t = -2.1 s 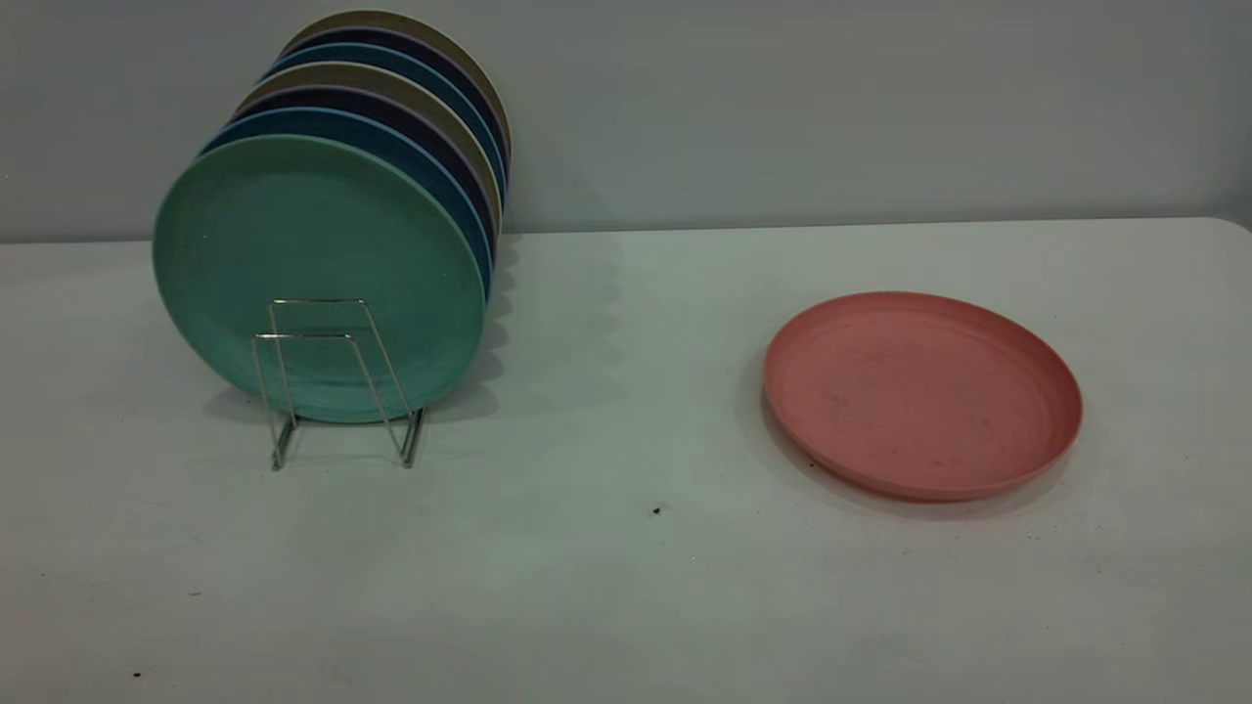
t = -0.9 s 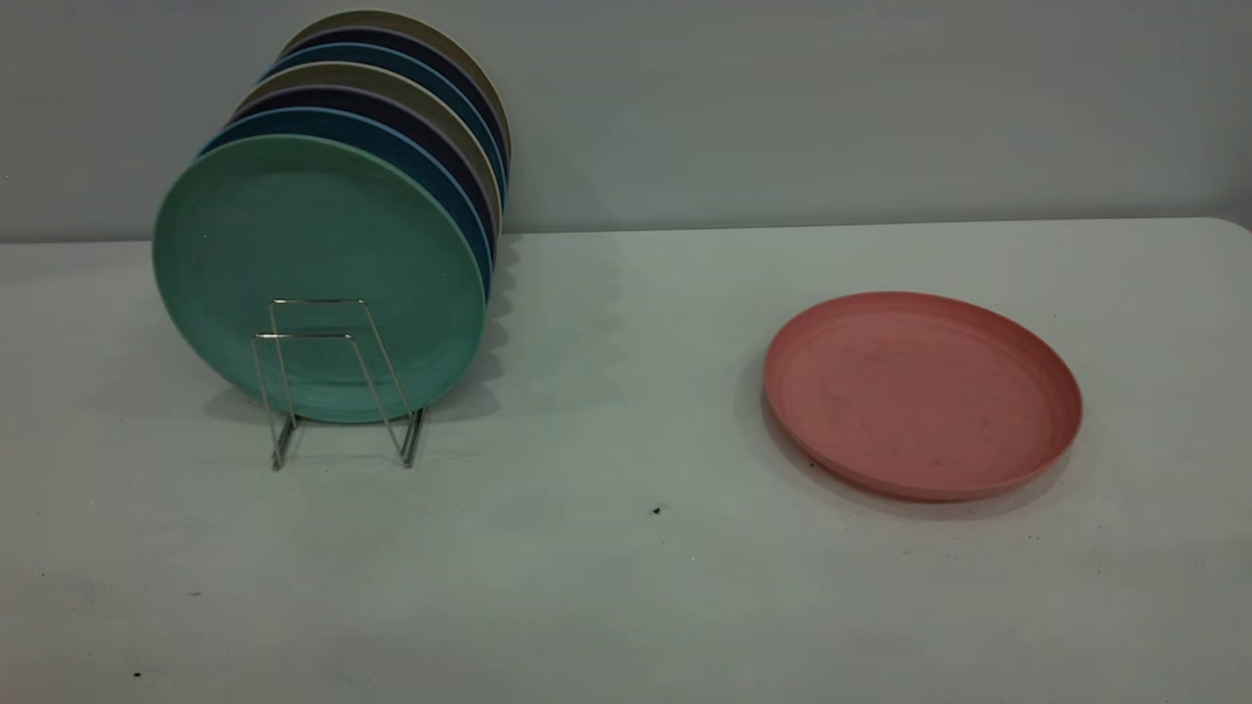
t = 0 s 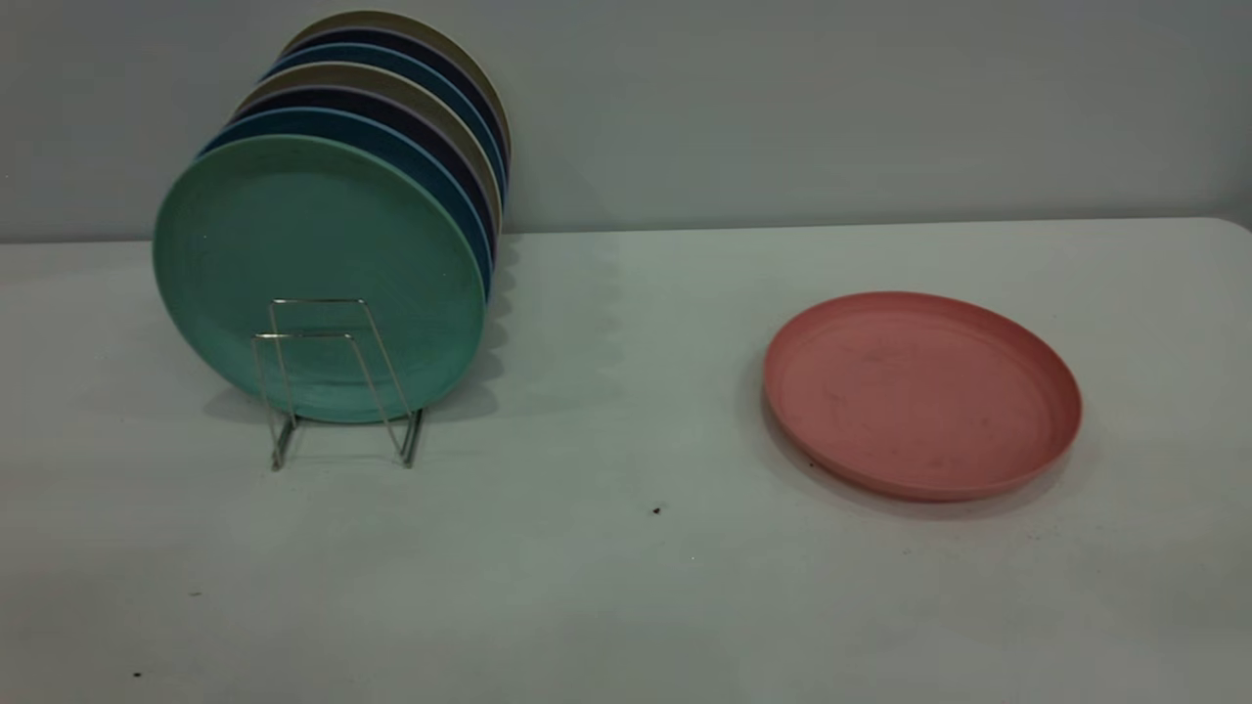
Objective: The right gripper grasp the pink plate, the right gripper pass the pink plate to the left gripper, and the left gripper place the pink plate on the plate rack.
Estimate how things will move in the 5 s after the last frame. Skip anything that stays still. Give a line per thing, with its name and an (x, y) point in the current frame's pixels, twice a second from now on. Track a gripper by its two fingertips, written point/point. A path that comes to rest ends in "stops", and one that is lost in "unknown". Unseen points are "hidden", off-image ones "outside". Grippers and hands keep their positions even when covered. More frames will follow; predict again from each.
pink plate: (921, 395) (921, 395) (921, 395) (921, 395) (921, 395) (912, 391) (855, 385) (713, 377) (686, 289) (666, 306) (436, 219)
robot's left gripper: outside outside (168, 82)/(240, 60) (520, 231)/(581, 217) (601, 252)/(662, 244) (601, 252)/(662, 244) (572, 247)/(635, 233) (558, 243)/(620, 227) (568, 247)/(617, 237) (601, 256)/(615, 254) (408, 141)/(417, 149)
robot's right gripper: outside outside (1043, 292)/(1116, 316) (1060, 350)/(1117, 384) (1034, 391)/(1083, 431) (1002, 403)/(1043, 441) (984, 408)/(986, 409) (844, 397)/(845, 398) (816, 324)/(816, 325) (799, 309)/(810, 323) outside

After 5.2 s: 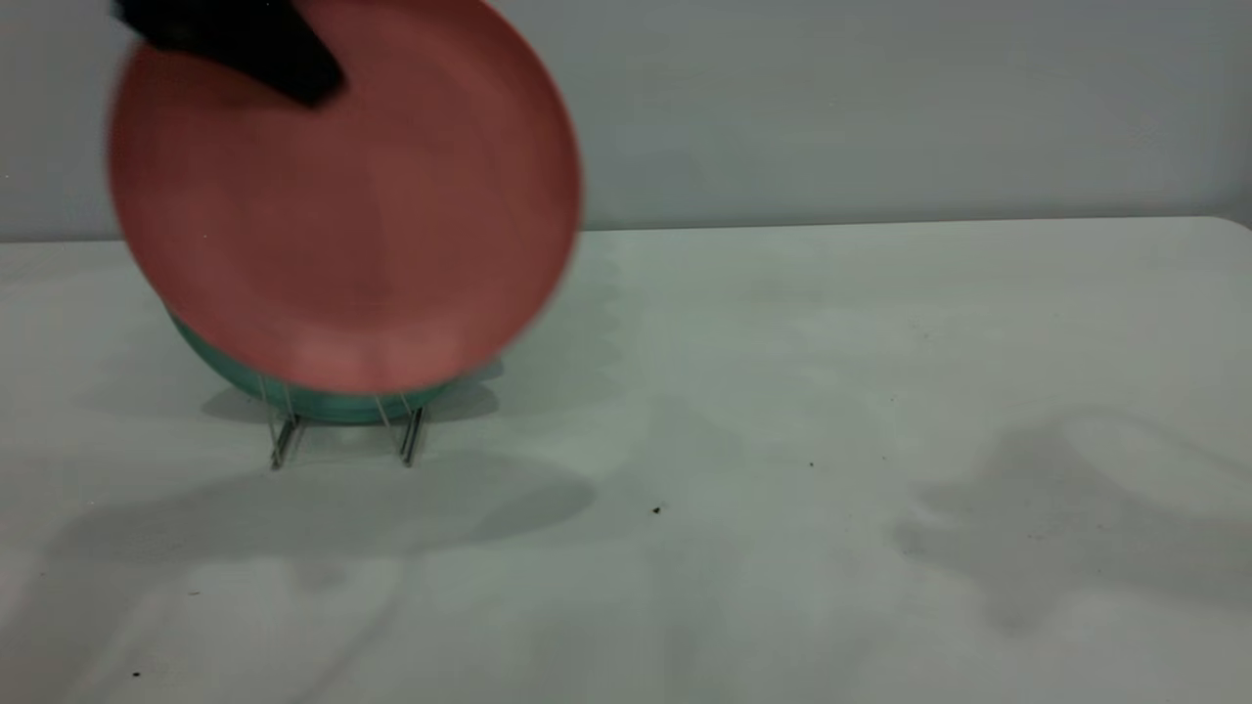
pink plate: (344, 184) (204, 137) (190, 131) (209, 179) (232, 225) (264, 267) (283, 309) (293, 315) stops
robot's left gripper: (318, 65)/(319, 78) (177, 11)/(170, 31) (193, 29)/(188, 49) (212, 72)/(207, 90) (239, 132)/(233, 149) (267, 180)/(263, 196) (274, 187)/(265, 223) (261, 148)/(253, 192) (174, 29)/(172, 69) outside outside

